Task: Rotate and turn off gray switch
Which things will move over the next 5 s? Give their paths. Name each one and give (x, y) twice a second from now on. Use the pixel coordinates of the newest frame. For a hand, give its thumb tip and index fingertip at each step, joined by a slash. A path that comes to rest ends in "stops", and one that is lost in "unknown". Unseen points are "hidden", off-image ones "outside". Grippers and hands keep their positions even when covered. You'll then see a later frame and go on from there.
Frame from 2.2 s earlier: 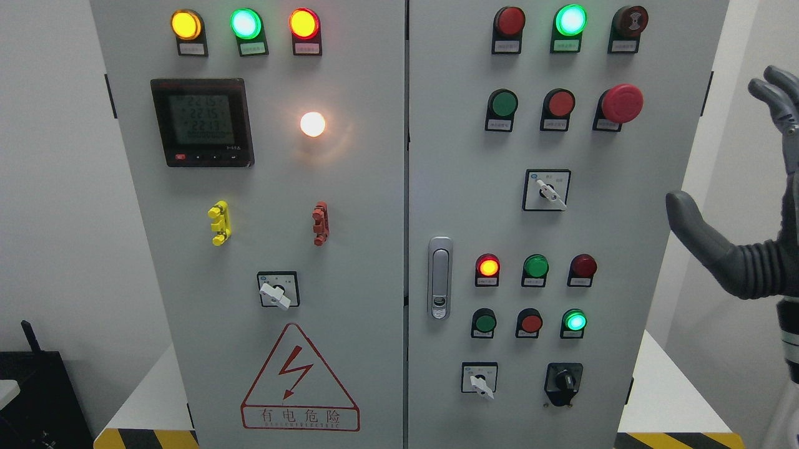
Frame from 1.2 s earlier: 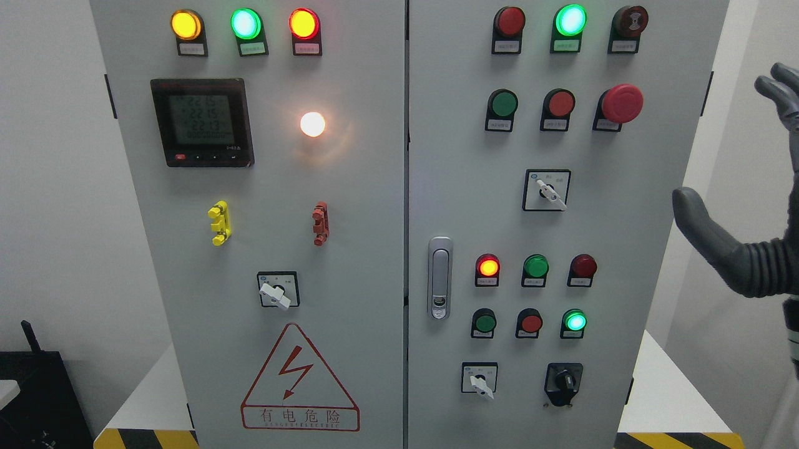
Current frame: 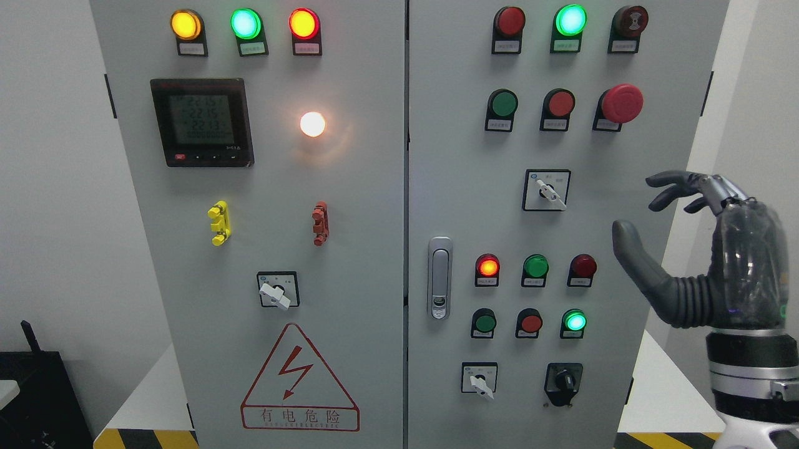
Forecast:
gray five-fingered robot hand: (621, 224)/(648, 181) (596, 229)/(625, 197) (572, 233)/(601, 213) (559, 228)/(590, 214) (555, 217)/(589, 205) (550, 211)/(584, 202) (541, 208)/(573, 201) (538, 204)/(569, 201) (537, 202)/(565, 201) stops

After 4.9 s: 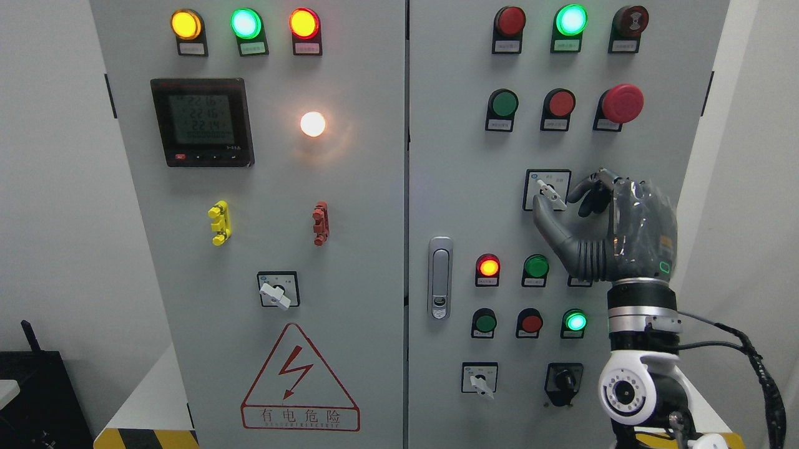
gray five-fingered robot hand: (539, 197)/(568, 200) (537, 195)/(566, 200) (538, 193)/(563, 200) (538, 191)/(562, 200) (538, 190)/(561, 200) (537, 189)/(561, 202) (537, 186)/(560, 204) stops

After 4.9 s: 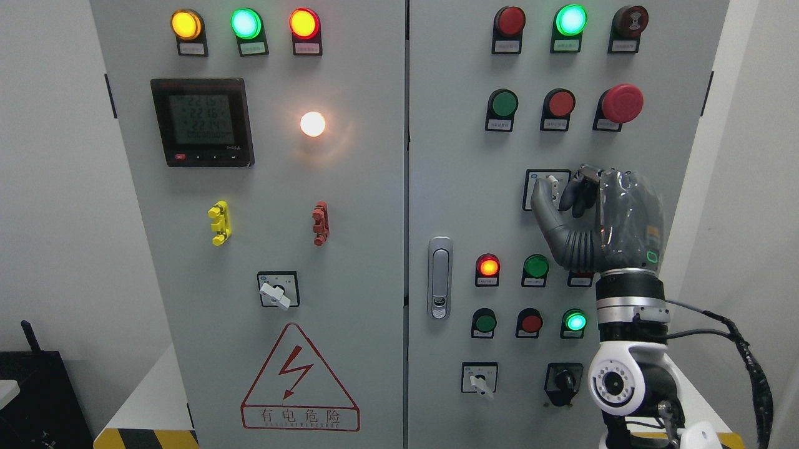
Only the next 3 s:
gray five-fingered robot hand: (541, 181)/(561, 208) (543, 186)/(567, 210) (549, 215)/(575, 206) (555, 244)/(583, 202) (561, 259)/(598, 194) (568, 266)/(616, 182) (572, 269)/(627, 175)

